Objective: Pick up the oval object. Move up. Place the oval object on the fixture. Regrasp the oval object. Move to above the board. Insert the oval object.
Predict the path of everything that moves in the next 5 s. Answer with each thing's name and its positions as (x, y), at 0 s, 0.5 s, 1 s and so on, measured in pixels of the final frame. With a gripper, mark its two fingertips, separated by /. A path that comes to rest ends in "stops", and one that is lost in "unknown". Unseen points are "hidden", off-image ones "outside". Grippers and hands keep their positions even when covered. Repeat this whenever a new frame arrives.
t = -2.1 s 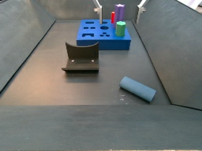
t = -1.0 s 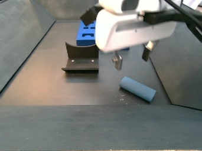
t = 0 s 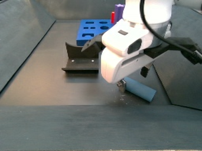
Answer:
light blue oval peg: (138, 89) (138, 89) (138, 89) (139, 87) (139, 85) (141, 75) (143, 66) (147, 53) (141, 39) (130, 25) (112, 18)
gripper: (123, 89)/(142, 77) (122, 94)/(139, 81) (127, 89)/(135, 84) (128, 87)/(136, 82) (127, 84)/(135, 79) (129, 75)/(137, 70) (129, 67)/(139, 62) (132, 55)/(142, 50) (135, 40)/(146, 35) (115, 25)/(128, 23) (103, 18)/(116, 18)

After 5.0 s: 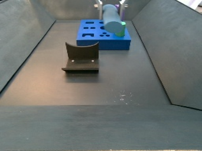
light blue oval peg: (112, 18) (101, 16) (92, 17) (84, 16) (81, 18) (82, 39) (82, 51) (81, 54) stops
gripper: (103, 18)/(116, 18) (94, 16)/(107, 16) (85, 15)/(97, 16) (78, 14)/(90, 14) (75, 16)/(87, 16) (77, 34)/(87, 33) (77, 50)/(87, 50) (71, 51)/(93, 51) (67, 37)/(91, 36) (65, 22)/(91, 21) (66, 4)/(92, 2)

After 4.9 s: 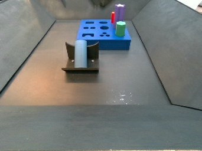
light blue oval peg: (81, 54) (81, 54) (81, 54) (81, 54) (81, 54) (81, 54) (81, 54) (81, 54) (82, 54) (82, 47) (80, 29)
gripper: (66, 5)/(92, 3) (66, 6)/(92, 3) (66, 7)/(92, 3) (66, 7)/(93, 4) (66, 5)/(94, 3) (65, 3)/(94, 3) (68, 17)/(95, 15) (71, 36)/(96, 34) (72, 50)/(95, 48) (78, 46)/(88, 45) (75, 28)/(87, 25)

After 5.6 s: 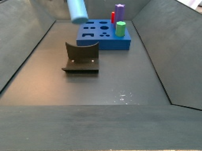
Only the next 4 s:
light blue oval peg: (77, 8) (75, 0) hidden hidden hidden hidden hidden (101, 10) (103, 11)
gripper: outside outside outside outside outside outside outside (95, 4)/(102, 4) (99, 7)/(107, 7)

